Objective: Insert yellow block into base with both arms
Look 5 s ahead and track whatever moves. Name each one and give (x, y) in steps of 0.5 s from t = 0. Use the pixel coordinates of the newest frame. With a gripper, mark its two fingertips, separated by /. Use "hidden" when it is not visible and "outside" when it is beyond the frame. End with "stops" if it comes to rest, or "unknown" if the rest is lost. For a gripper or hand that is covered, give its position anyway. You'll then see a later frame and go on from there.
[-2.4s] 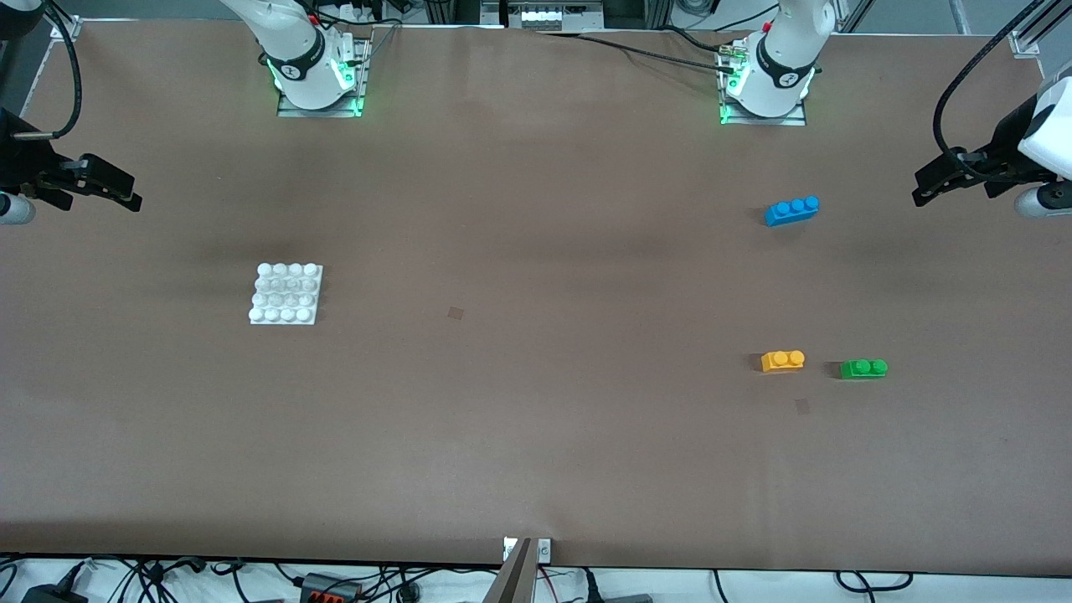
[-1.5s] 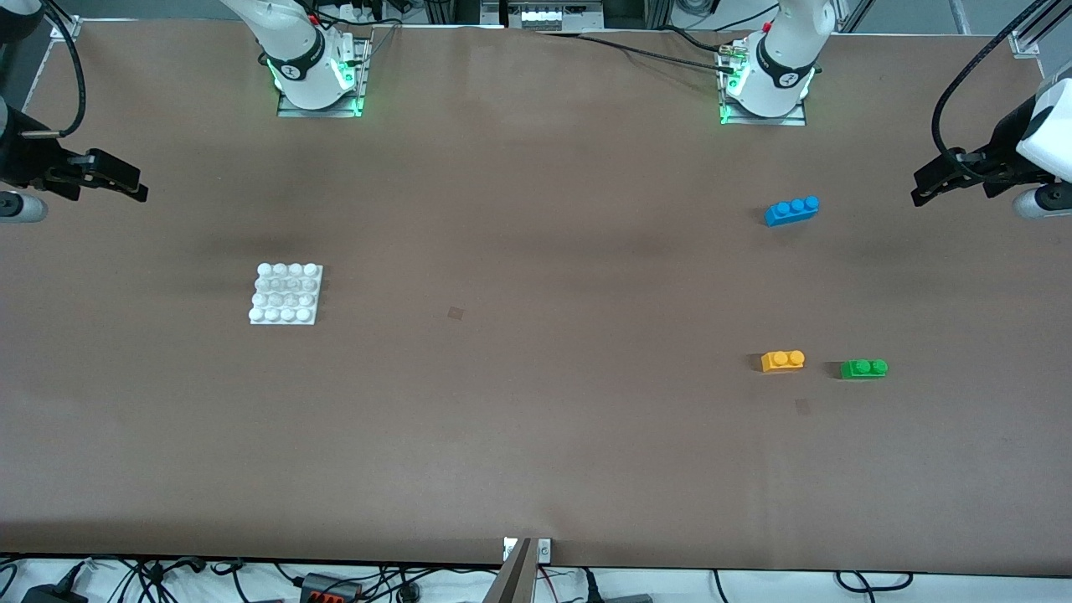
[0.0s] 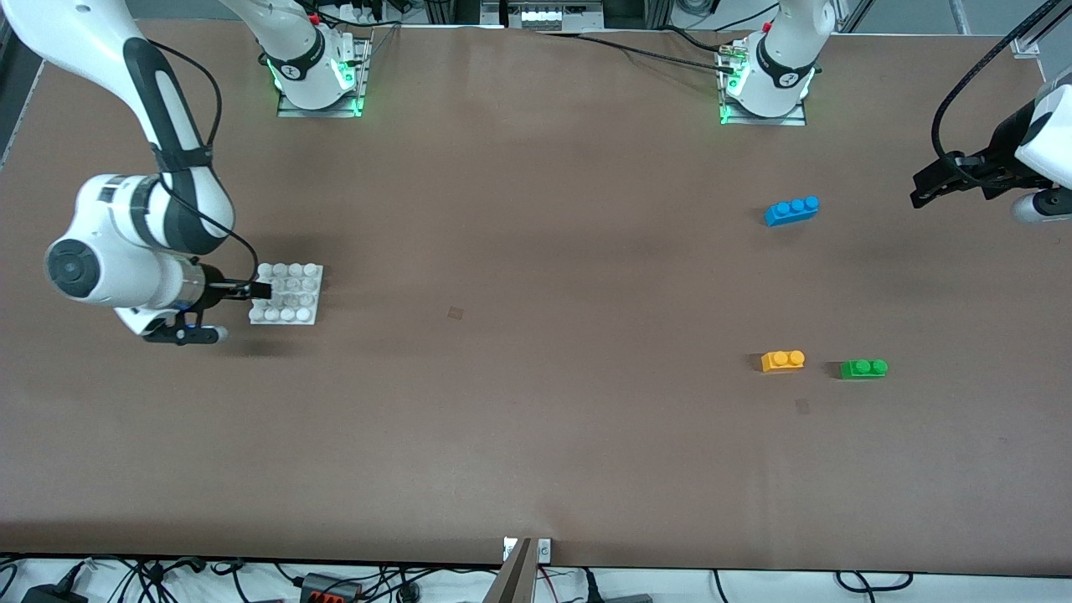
white studded base: (286, 293) (286, 293) (286, 293) (285, 293) (283, 293) (315, 288) (362, 283) (431, 277) (481, 274) (530, 271) (561, 265)
robot's left gripper: (914, 202)/(981, 195) (913, 202)/(979, 195) (912, 207)/(977, 200) (894, 227)/(955, 221) (838, 306)/(889, 301) (767, 340)/(812, 335) (771, 352)/(816, 349) (768, 358)/(813, 356) (762, 363)/(806, 360) stops
robot's right gripper: (222, 294)/(267, 295) (247, 287)/(284, 289) (251, 293)/(285, 294) (249, 295)/(280, 296) (250, 294)/(276, 295) (258, 295)/(285, 294) (334, 286)/(361, 284) (411, 283)/(437, 283) (493, 276)/(517, 277) (514, 273)/(538, 272) (534, 264)/(558, 263)

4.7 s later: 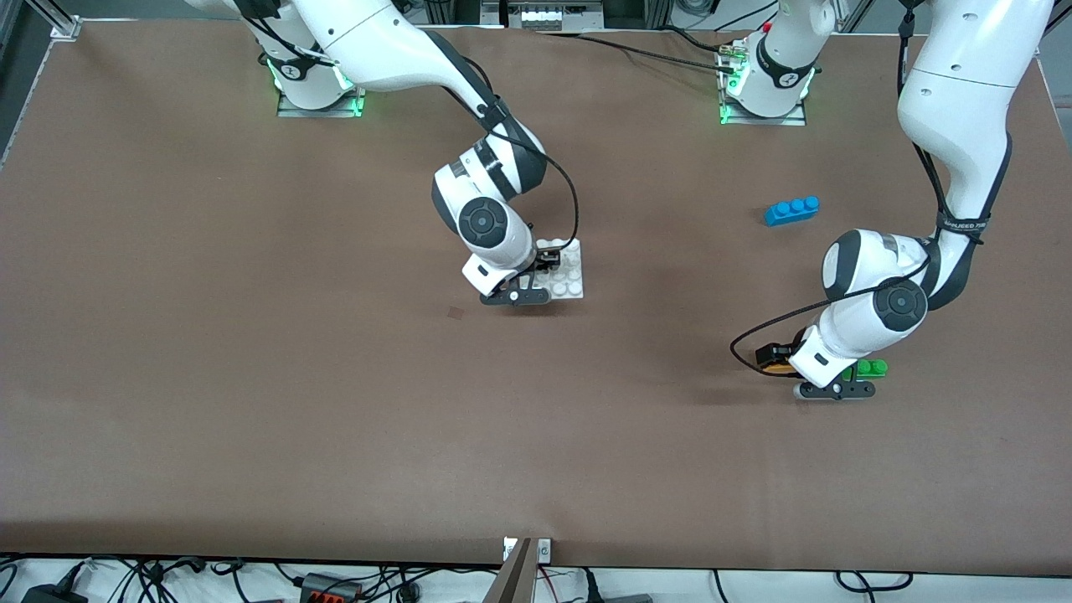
yellow block: (782, 360) (782, 360) (782, 360) (782, 360) (776, 356) (748, 342) hidden hidden hidden hidden hidden
robot's left gripper: (762, 365)/(806, 364) (761, 364)/(804, 364) (764, 365)/(799, 365) (766, 366)/(797, 366) (761, 362)/(793, 362) (731, 345)/(764, 346) (657, 304)/(691, 306) (574, 274)/(607, 274) (555, 266)/(586, 266) (555, 253)/(586, 253) (556, 251)/(588, 250)
robot's right gripper: (522, 271)/(546, 270) (540, 263)/(563, 262) (519, 254)/(548, 253) (356, 257)/(413, 259) (195, 224)/(257, 223) (111, 211)/(175, 217) (71, 182)/(135, 184) (75, 185)/(139, 187) (79, 185)/(143, 187) (89, 186)/(154, 186) (89, 186)/(154, 186)

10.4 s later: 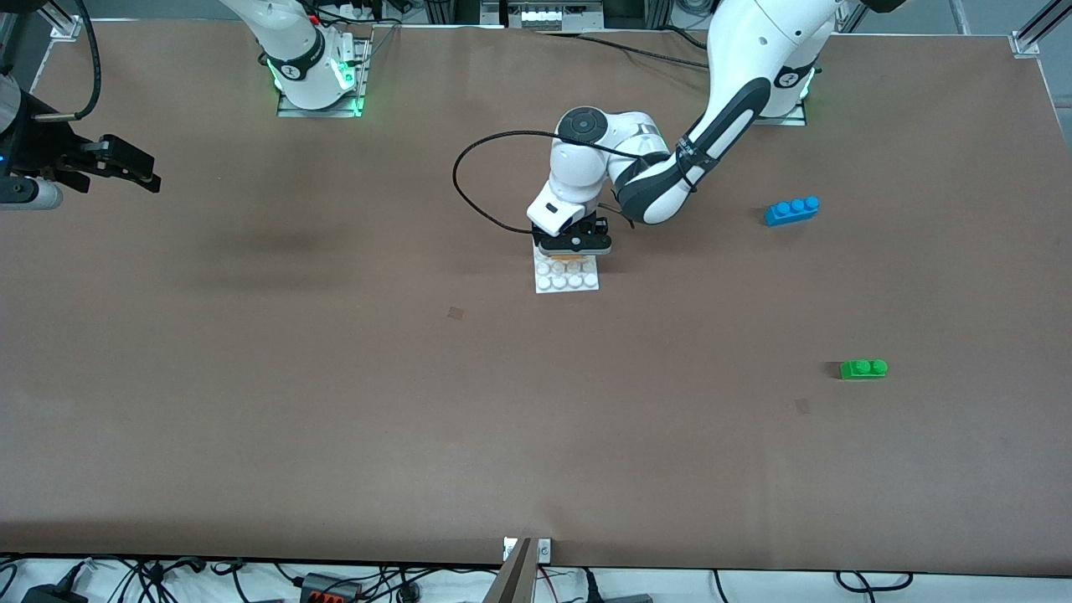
robot's left gripper: (549, 253)/(580, 252) (550, 252)/(580, 251) (549, 261)/(592, 258) (591, 284)/(637, 279) (739, 299)/(791, 291) (887, 269)/(947, 252) (882, 262)/(936, 246) (867, 260)/(924, 246) (878, 256)/(936, 244) (882, 256)/(941, 245) (899, 257)/(963, 245)
robot's right gripper: (90, 186)/(155, 186) (90, 186)/(155, 186) (90, 186)/(155, 186) (90, 186)/(155, 186) (90, 186)/(155, 186) (90, 186)/(155, 186) (91, 185)/(155, 184) (91, 185)/(156, 184) (91, 184)/(156, 183) (97, 185)/(161, 183) (116, 225)/(180, 222)

